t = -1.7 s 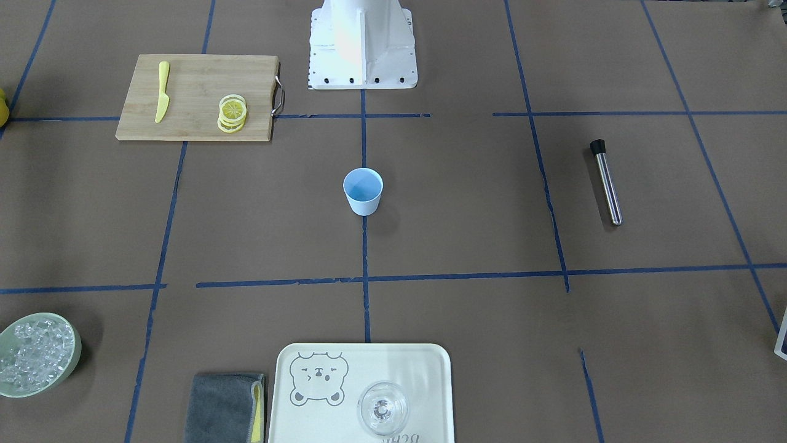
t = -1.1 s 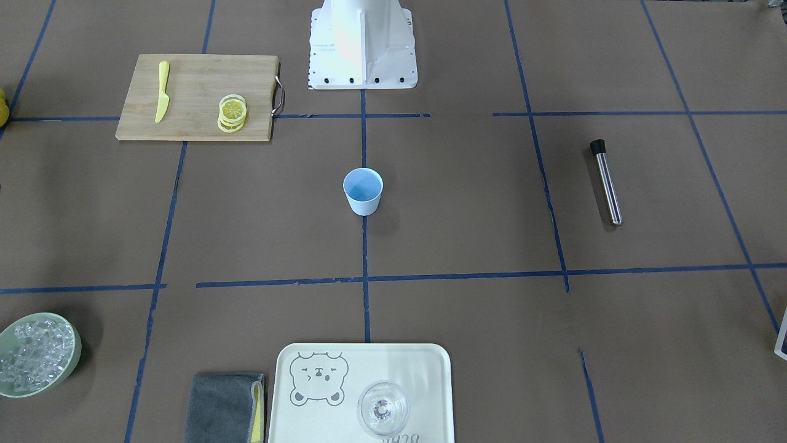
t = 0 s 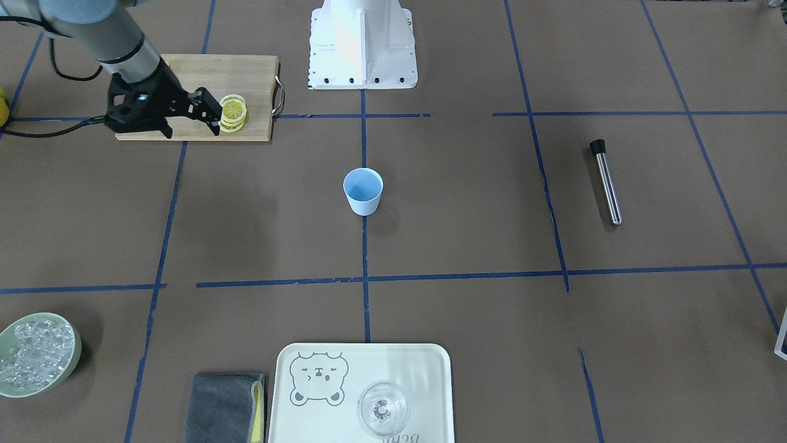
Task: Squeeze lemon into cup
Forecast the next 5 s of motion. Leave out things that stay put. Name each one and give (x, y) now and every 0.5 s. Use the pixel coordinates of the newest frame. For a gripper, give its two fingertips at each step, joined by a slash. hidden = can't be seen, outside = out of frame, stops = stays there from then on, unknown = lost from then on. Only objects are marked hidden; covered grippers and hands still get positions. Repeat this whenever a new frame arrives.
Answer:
lemon slice: (232, 108) (232, 108) (232, 108) (232, 108) (232, 108) (232, 108) (232, 107) (231, 107) (230, 106) (251, 114) (276, 127)
robot's right gripper: (230, 126)/(187, 129) (249, 116)/(208, 116) (252, 113)/(212, 114) (251, 116)/(212, 116) (248, 117)/(212, 116) (248, 117)/(212, 117) (245, 119)/(219, 118) (242, 116)/(225, 116) (240, 111)/(225, 110) (253, 111)/(239, 111) (288, 139)/(276, 138)

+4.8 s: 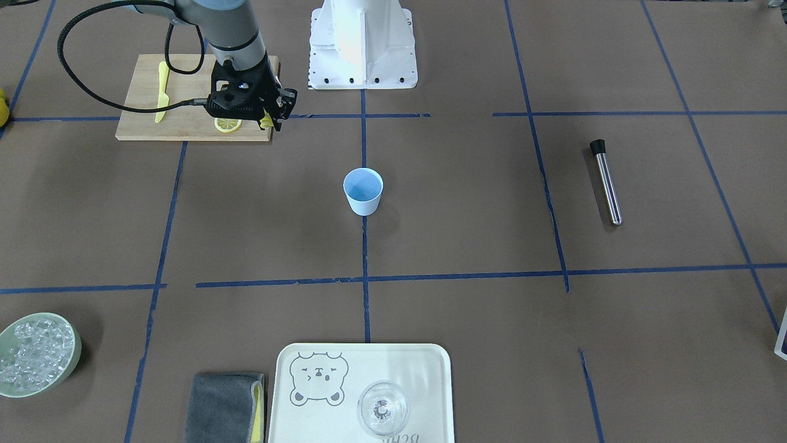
lemon slice: (266, 119) (298, 142) (331, 164) (356, 183) (359, 190) stops
robot's left gripper: outside outside outside outside outside outside outside/(753, 173) (693, 199)/(651, 187) (651, 208)/(612, 203) (642, 212)/(608, 208) (629, 212)/(598, 207)
robot's right gripper: (277, 128)/(265, 127) (324, 157)/(311, 155) (364, 186)/(352, 183) (368, 189)/(353, 185) (372, 189)/(348, 183) (374, 188)/(341, 179) (333, 186)/(292, 177) (241, 190)/(198, 185) (189, 198)/(144, 194) (182, 199)/(136, 195) (181, 199)/(136, 195)

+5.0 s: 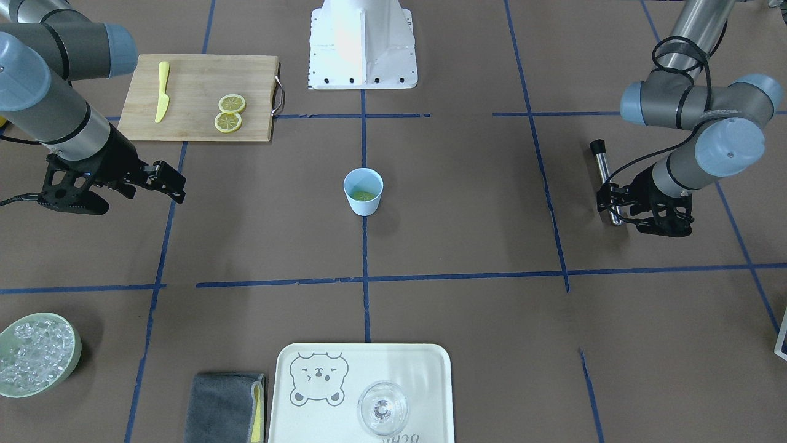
steel muddler with black tip: (606, 182) (610, 182) (595, 175) (543, 157) (480, 154) (416, 159) (379, 163) (373, 167) (366, 171) stops
robot's left gripper: (630, 212)/(598, 207) (617, 211)/(604, 209) (601, 206)/(589, 202) (538, 186)/(525, 178) (450, 170)/(437, 158) (390, 166)/(376, 153) (375, 155)/(359, 146) (372, 155)/(357, 147) (368, 165)/(354, 157) stops
robot's right gripper: (181, 199)/(136, 195) (180, 198)/(135, 194) (176, 194)/(131, 190) (168, 192)/(123, 188) (130, 198)/(82, 195) (65, 198)/(14, 196) (49, 194)/outside (49, 194)/outside stops

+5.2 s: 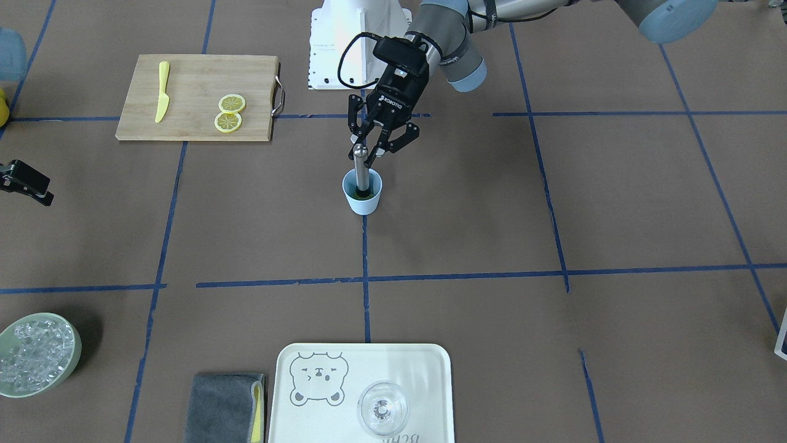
steel muddler with black tip: (362, 171) (367, 151) (375, 134) (438, 171) (500, 207) (551, 210) (586, 190) (597, 183) (607, 176) stops
robot's left gripper: (363, 166)/(349, 159) (356, 124)/(341, 115) (391, 122)/(373, 112) (446, 181)/(427, 175) (504, 238)/(486, 234) (560, 237)/(544, 232) (607, 200)/(594, 199) (619, 200)/(606, 201) (623, 202)/(610, 203) stops

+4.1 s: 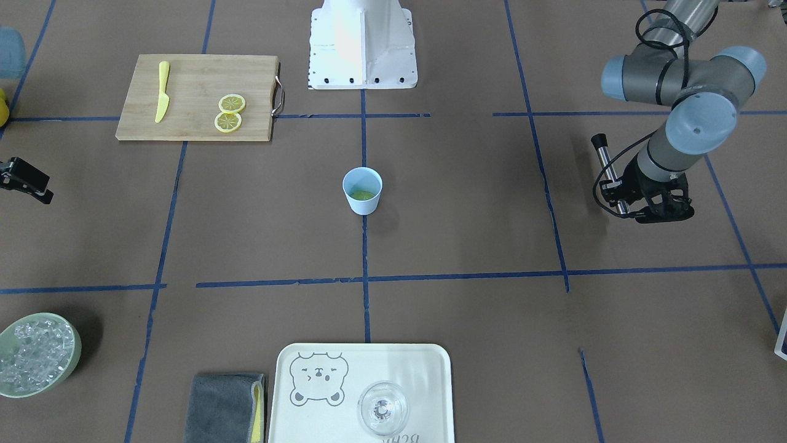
robot's left gripper: (624, 202)/(611, 203) (625, 204)/(612, 205) (624, 208)/(611, 209) (627, 208)/(601, 210) (639, 194)/(595, 193) (729, 177)/(681, 168) outside outside outside outside outside
robot's right gripper: (48, 199)/outside (49, 199)/outside (48, 199)/outside (49, 198)/outside (39, 198)/outside outside outside outside stops

